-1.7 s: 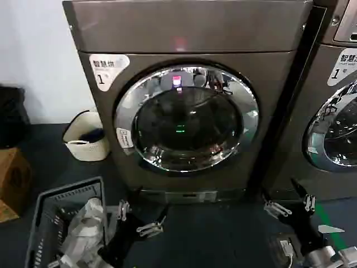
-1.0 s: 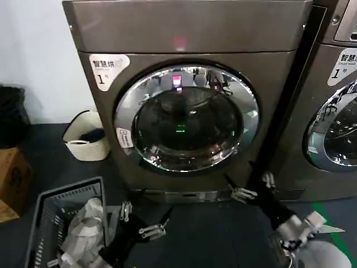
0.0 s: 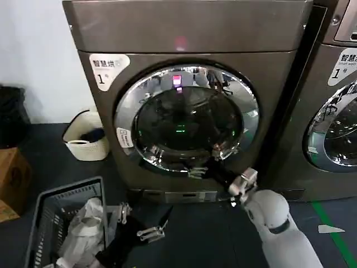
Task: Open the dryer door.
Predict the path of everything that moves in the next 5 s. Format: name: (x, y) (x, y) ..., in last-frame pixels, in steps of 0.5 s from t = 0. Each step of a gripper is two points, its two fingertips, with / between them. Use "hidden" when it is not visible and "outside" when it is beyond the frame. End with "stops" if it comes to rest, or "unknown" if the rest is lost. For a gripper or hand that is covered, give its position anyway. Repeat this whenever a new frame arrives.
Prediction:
round chrome-rimmed glass dryer door: (186, 119) (186, 119) (186, 119) (186, 119) (186, 119) (186, 119) (185, 120) (183, 121) (182, 123) (184, 125) (185, 128)
robot's left gripper: (147, 190)/(170, 204) (149, 192)/(171, 206) (149, 193)/(171, 207) (148, 193)/(170, 207) (147, 193)/(169, 206) (146, 193)/(169, 206) (146, 194)/(169, 207) (144, 193)/(167, 207) (138, 195)/(161, 208) (129, 195)/(151, 207) (111, 191)/(133, 202)
robot's right gripper: (175, 152)/(191, 140) (161, 153)/(177, 141) (150, 151)/(166, 139) (136, 148)/(151, 135) (123, 148)/(139, 135) (114, 149)/(130, 136) (109, 152)/(125, 138) (103, 157)/(119, 142) (102, 167)/(116, 149) (108, 172)/(121, 152) (113, 178)/(125, 157)

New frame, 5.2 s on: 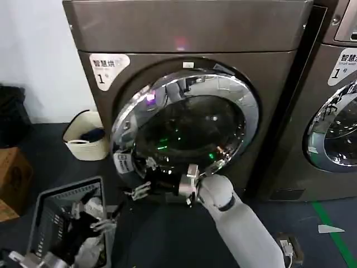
round chrome-rimmed glass dryer door: (185, 128) (186, 130) (185, 134) (187, 137) (190, 144) (194, 154) (194, 155) (195, 156) (204, 166) (215, 178) (236, 182)
robot's left gripper: (99, 188)/(121, 198) (71, 178)/(94, 187) (58, 166)/(82, 175) (65, 156)/(87, 166) (78, 147)/(98, 156) (104, 144)/(121, 156) (122, 146)/(139, 160) (138, 148)/(153, 164) (158, 157)/(171, 176) (175, 171)/(188, 193) (190, 184)/(202, 208)
robot's right gripper: (114, 180)/(125, 159) (117, 186)/(126, 163) (122, 199)/(129, 174) (128, 212)/(133, 184) (146, 230)/(146, 200) (163, 243)/(160, 210) (184, 238)/(183, 207) (210, 225)/(213, 197) (243, 210)/(250, 186) (291, 186)/(308, 170) outside

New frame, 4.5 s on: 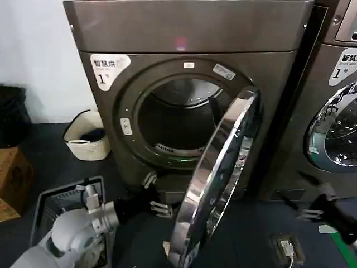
round chrome-rimmed glass dryer door: (215, 178) (236, 182) (257, 186) (279, 188) (301, 186) (315, 182) (325, 177) (331, 171) (333, 166) (335, 162) (336, 157)
robot's left gripper: (175, 171)/(188, 193) (190, 184)/(202, 208) (210, 189)/(221, 214) (233, 197)/(243, 223) (254, 196)/(264, 222) (269, 194)/(279, 221) (280, 193)/(290, 218) (297, 187)/(310, 213) (309, 186)/(323, 211) (314, 178)/(330, 202) (315, 169)/(333, 192)
robot's right gripper: (291, 186)/(308, 170) outside outside outside outside outside stops

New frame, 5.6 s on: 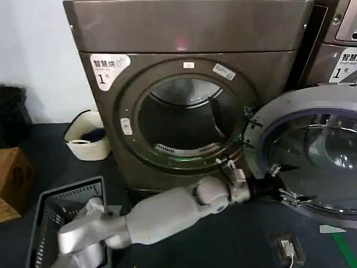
robot's left gripper: (308, 169)/(325, 193) (286, 168)/(301, 192) (263, 172)/(273, 199) (212, 174)/(218, 200) (155, 192)/(157, 217) (110, 195)/(110, 218) (87, 200)/(86, 222) (67, 206)/(68, 227) (52, 205)/(53, 226) stops

